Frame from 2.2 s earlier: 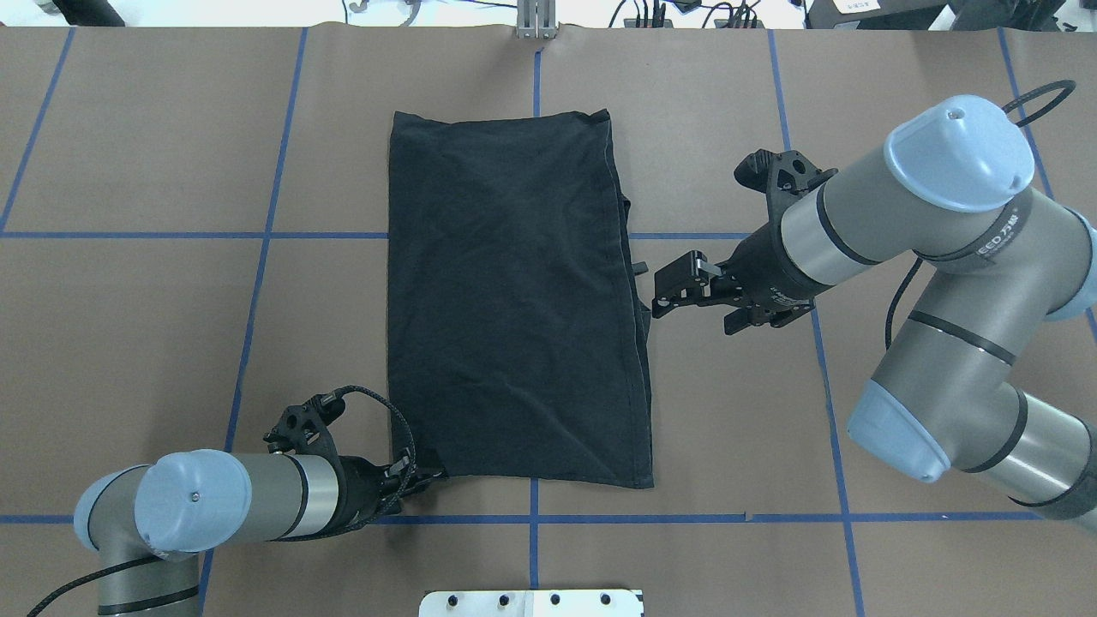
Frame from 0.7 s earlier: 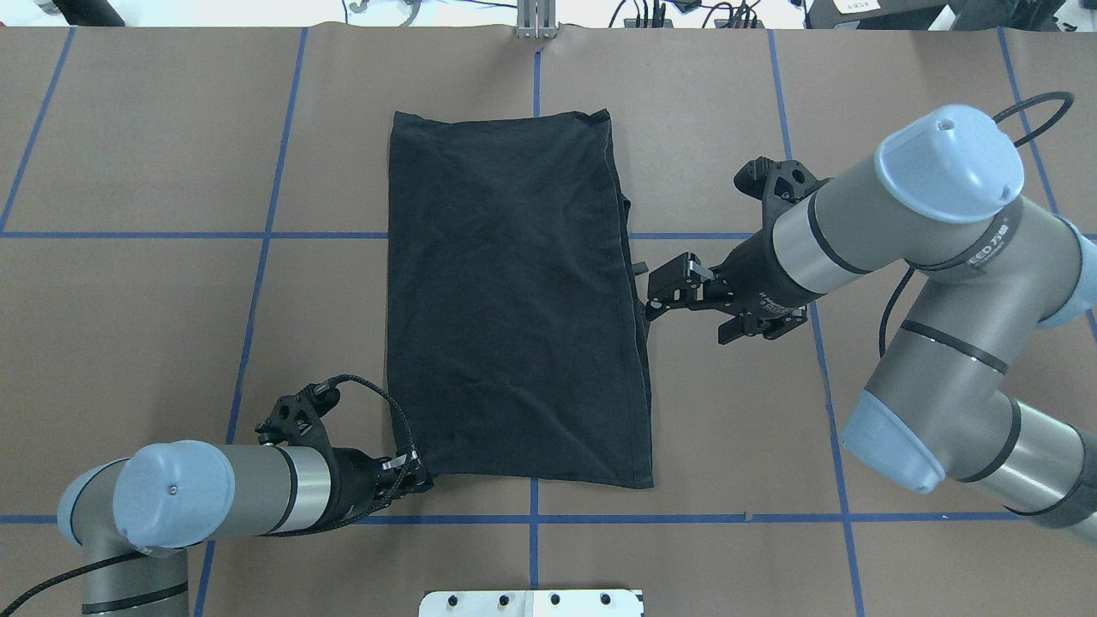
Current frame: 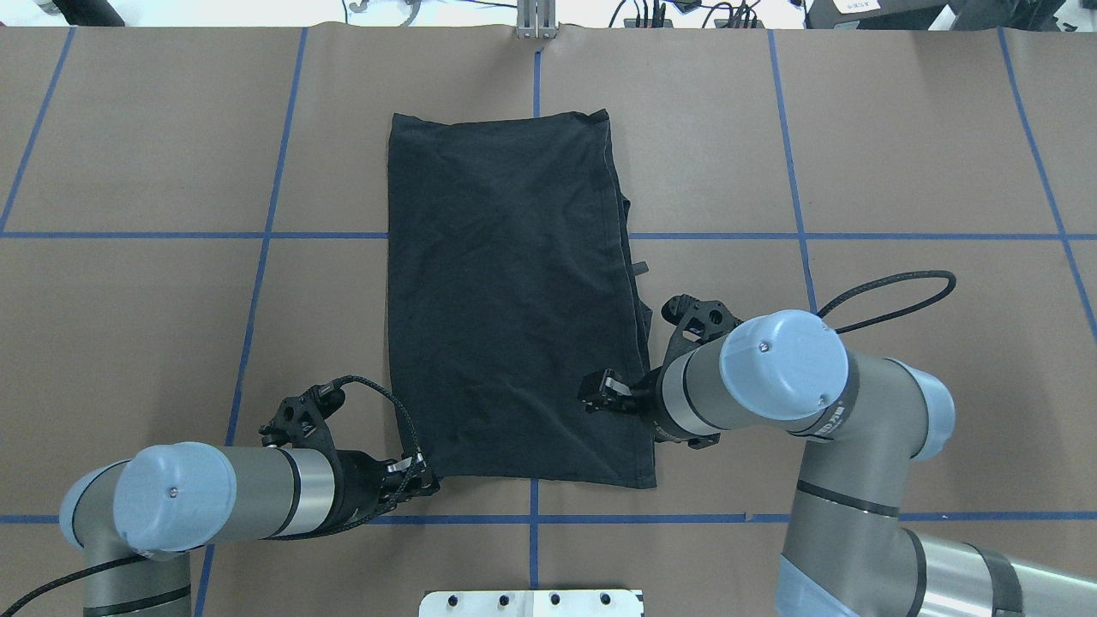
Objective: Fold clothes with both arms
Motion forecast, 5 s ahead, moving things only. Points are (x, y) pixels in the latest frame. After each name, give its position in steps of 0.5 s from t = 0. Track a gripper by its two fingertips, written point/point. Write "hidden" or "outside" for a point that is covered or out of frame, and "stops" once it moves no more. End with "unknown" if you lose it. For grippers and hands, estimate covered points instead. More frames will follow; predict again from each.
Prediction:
robot's right gripper: (589, 410)/(651, 436) (591, 422)/(653, 446) (593, 438)/(655, 461) (594, 442)/(656, 465) (594, 444)/(656, 466) (598, 447)/(660, 469) (601, 450)/(662, 472) (601, 451)/(660, 472) (608, 452)/(645, 465) (624, 456)/(626, 456) (625, 458)/(627, 459)

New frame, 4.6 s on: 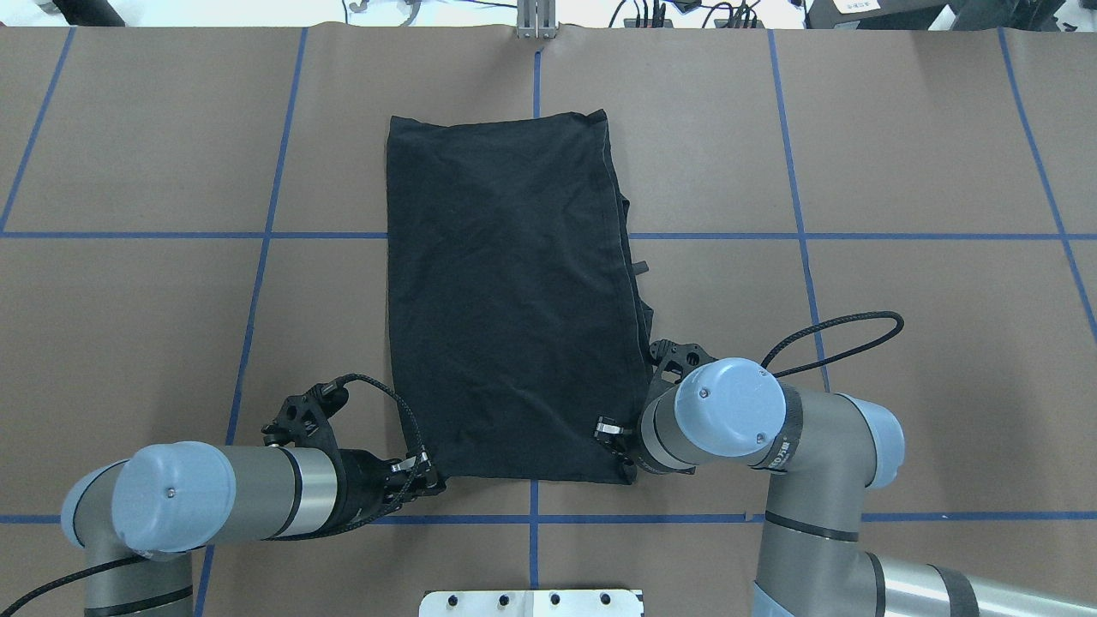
black garment: (514, 302) (515, 308) (527, 345) (538, 404) (529, 433) (526, 426) (529, 395) (529, 370) (528, 356) (526, 343) (528, 338)
robot's left gripper: (439, 483)/(440, 481) (433, 483)/(435, 482) (425, 508)/(427, 507) (424, 600)/(426, 598) outside (417, 608)/(420, 606) (429, 465)/(432, 463) (412, 340)/(414, 339) (420, 290)/(422, 289) (410, 259)/(412, 257) (412, 253)/(414, 251)
robot's right gripper: (624, 455)/(625, 456) (629, 464)/(631, 464) (650, 533)/(652, 534) (650, 604)/(652, 605) outside (656, 549)/(658, 550) (664, 448)/(666, 449) (647, 363)/(649, 364) (640, 310)/(642, 312) (636, 270)/(637, 271) (640, 257)/(642, 258)

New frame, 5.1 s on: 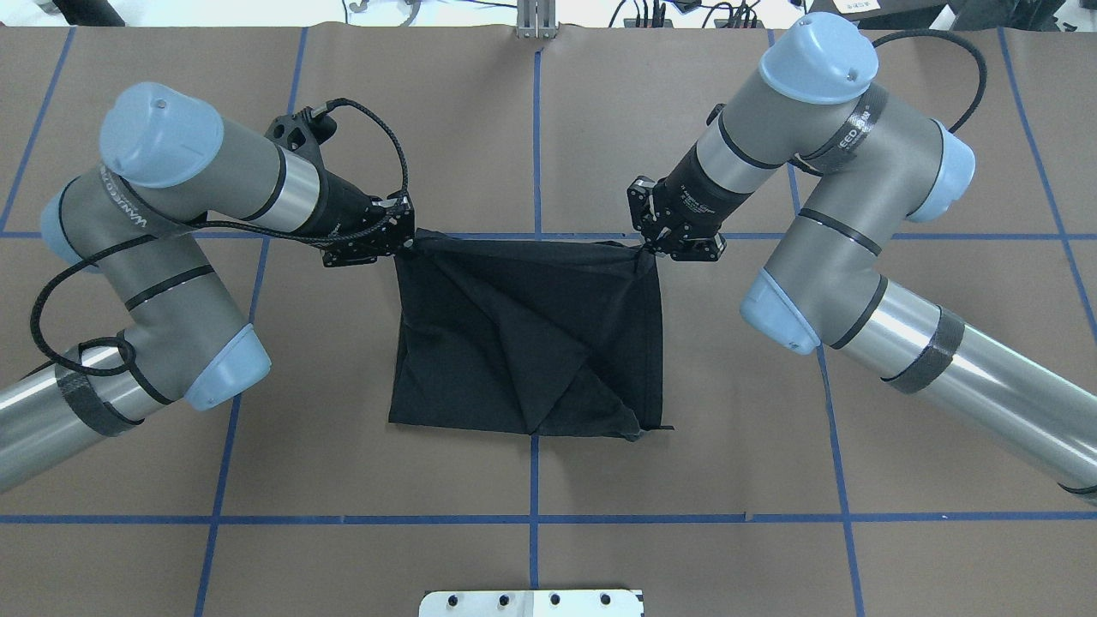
robot's left gripper: (414, 252)/(416, 250) (413, 248)/(434, 235) (372, 219)/(425, 182) (368, 215)/(420, 177) (356, 215)/(409, 177) (316, 221)/(369, 187) (298, 224)/(351, 191) stops
robot's right gripper: (640, 257)/(642, 258) (624, 233)/(641, 246) (616, 185)/(663, 226) (588, 208)/(642, 250) (531, 281)/(594, 309) (498, 361)/(570, 356) (501, 400)/(564, 370) (502, 399)/(556, 368) (512, 404)/(552, 381) (513, 416)/(548, 395) (524, 417)/(548, 403)

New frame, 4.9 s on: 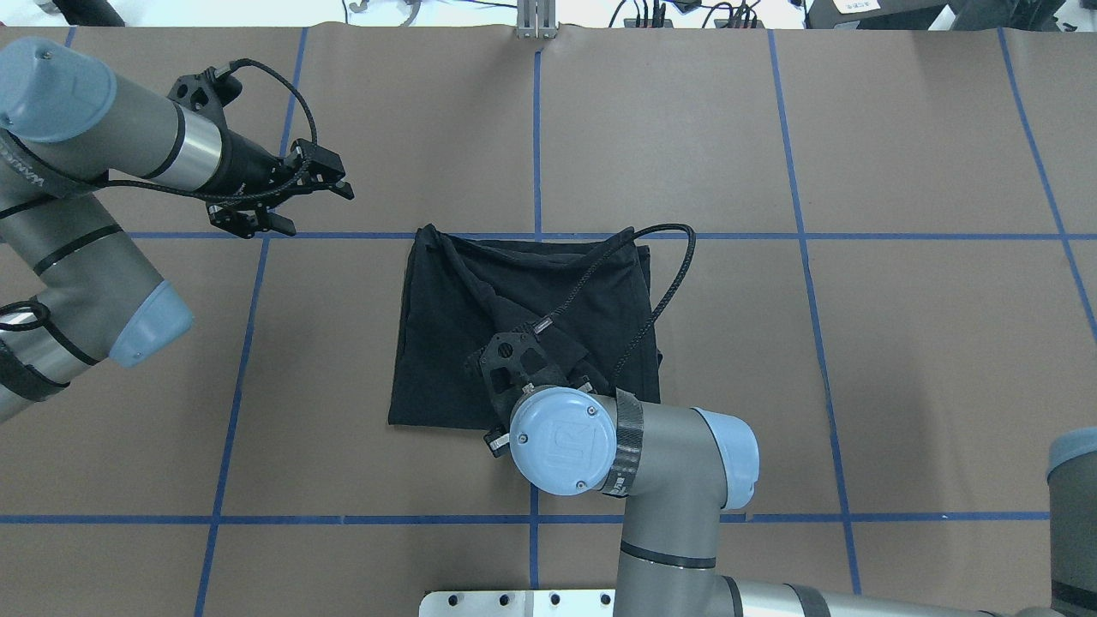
black garment: (526, 336) (526, 336) (526, 336) (526, 336) (530, 335) (536, 329) (543, 324) stops
robot's left gripper: (296, 227)/(349, 195) (295, 227)/(348, 194) (296, 226)/(349, 193) (299, 224)/(352, 191) (302, 223)/(355, 190) (303, 223)/(356, 190) (304, 222)/(358, 189) (298, 218)/(352, 185) (255, 188)/(313, 164) (126, 131)/(190, 129) outside/(55, 118)
robot's right gripper: (522, 418)/(548, 401) (540, 411)/(541, 411) (550, 393)/(551, 393) (580, 337)/(581, 337) (621, 283)/(623, 283) (641, 266)/(642, 265) (637, 247)/(666, 236) (611, 240)/(674, 218) (679, 201)/(750, 185) (849, 176)/(925, 163) (1015, 183)/(1088, 171)

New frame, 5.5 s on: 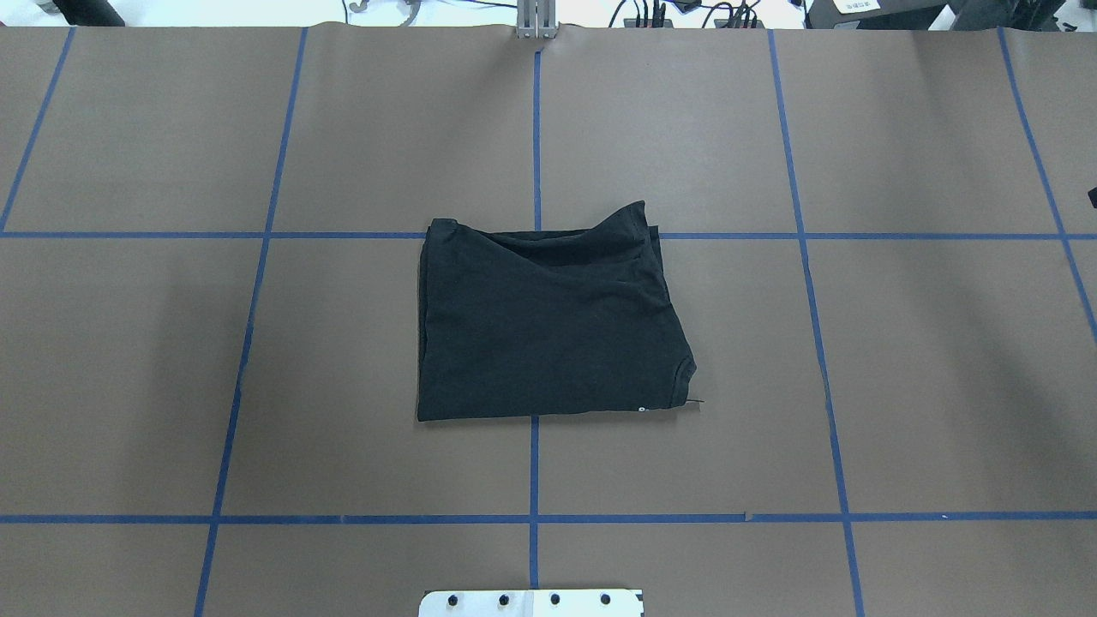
robot's right gripper: (1093, 204)/outside outside outside outside outside outside outside outside stops

